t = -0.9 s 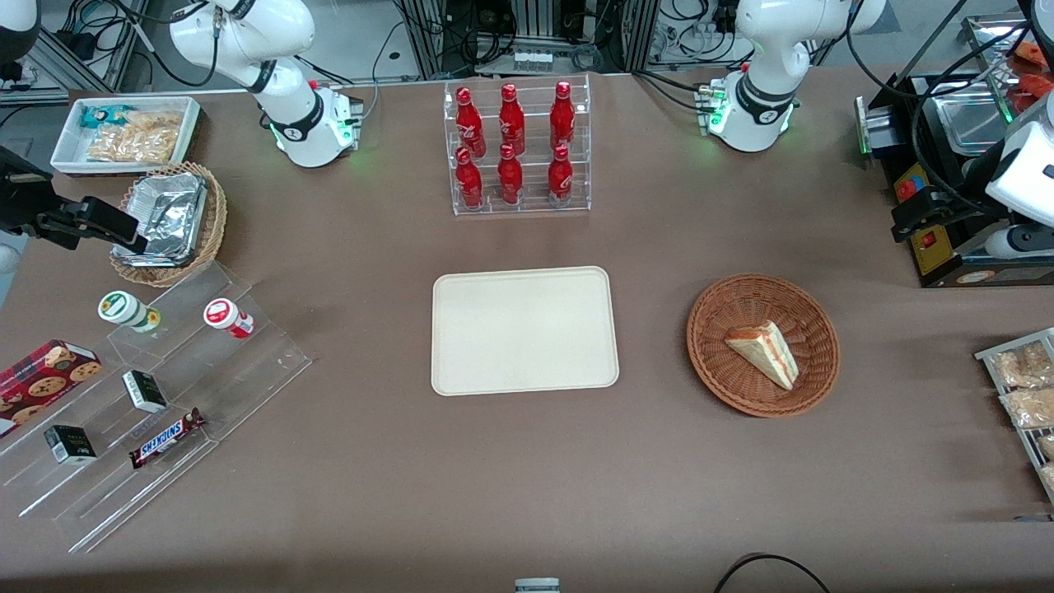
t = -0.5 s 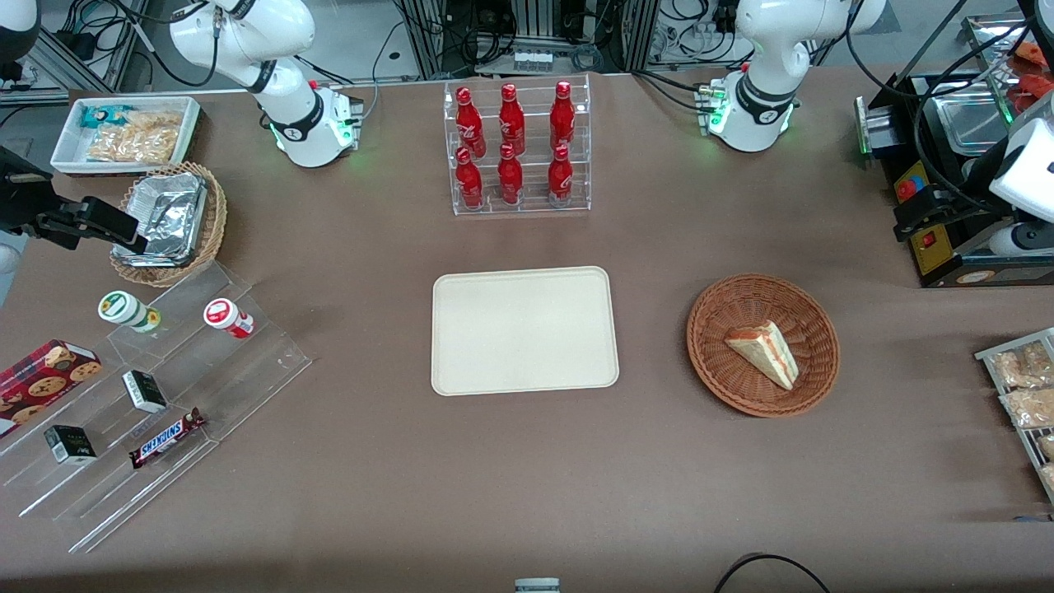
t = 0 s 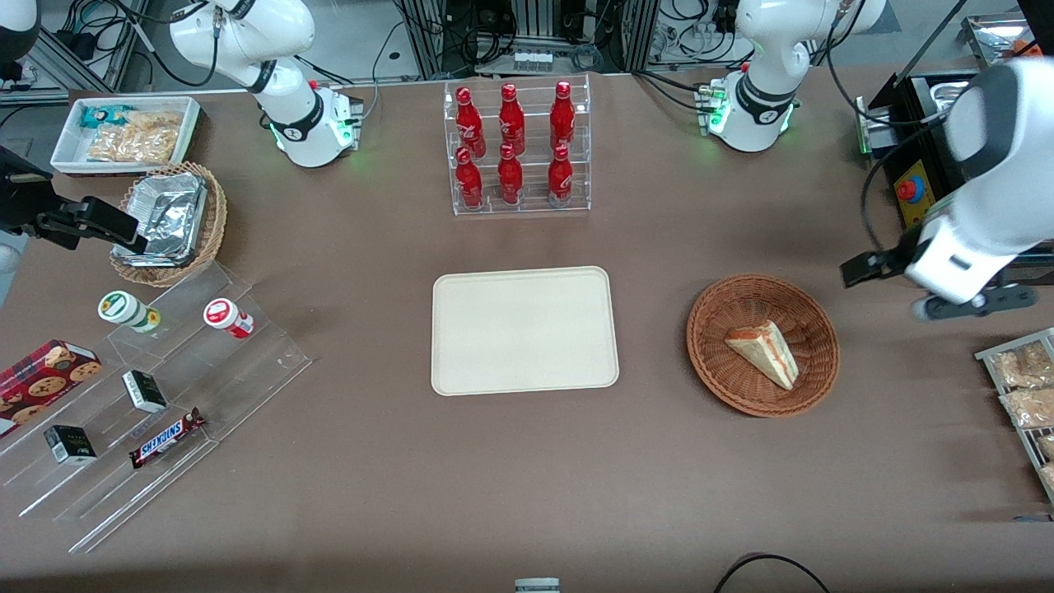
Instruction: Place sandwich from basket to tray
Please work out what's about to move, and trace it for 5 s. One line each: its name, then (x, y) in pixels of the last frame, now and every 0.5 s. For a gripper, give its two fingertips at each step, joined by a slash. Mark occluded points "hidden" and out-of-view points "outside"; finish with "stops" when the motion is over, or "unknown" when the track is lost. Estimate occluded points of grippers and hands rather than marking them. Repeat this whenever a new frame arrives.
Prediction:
triangular sandwich: (764, 352) (764, 352) (764, 352) (764, 352) (764, 356) (770, 339) (672, 311) (545, 315) (522, 312) (522, 317) (522, 324)
gripper: (847, 282)/(905, 272) (778, 319)/(816, 292) (754, 332)/(784, 303) (752, 347)/(779, 318) (758, 353)/(771, 336) (768, 330)/(774, 324) (669, 282)/(677, 278) (536, 287)/(543, 286) (519, 288)/(525, 288) (518, 295)/(524, 295) (519, 306)/(525, 306)

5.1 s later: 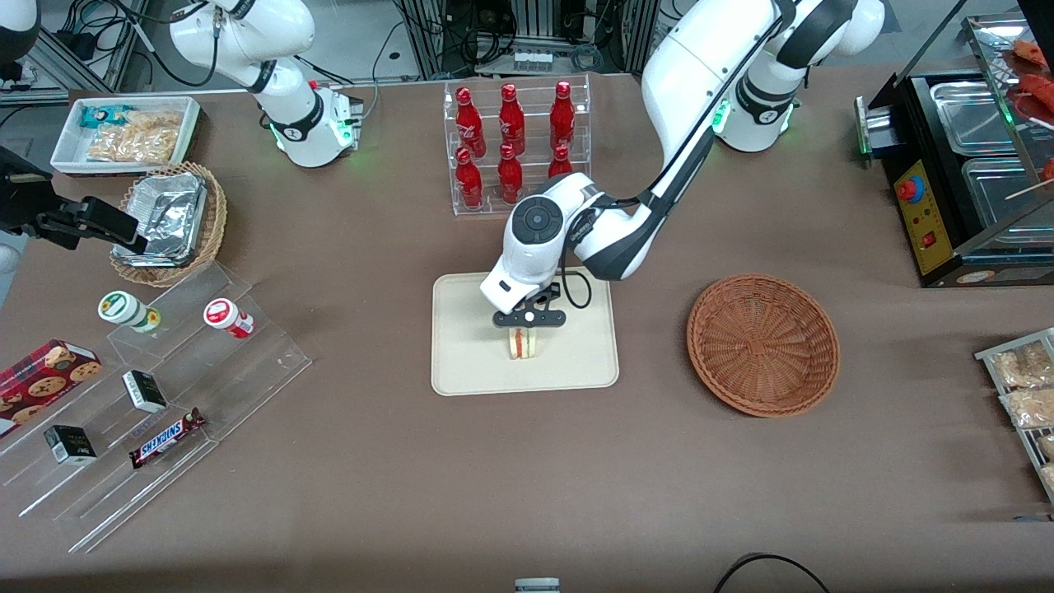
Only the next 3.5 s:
gripper: (519, 307)/(526, 307) (506, 309)/(534, 308) (539, 295)/(588, 283) (692, 263)/(749, 241) (831, 212)/(897, 198) (871, 196)/(939, 188) (885, 212)/(955, 206) (890, 221)/(959, 215)

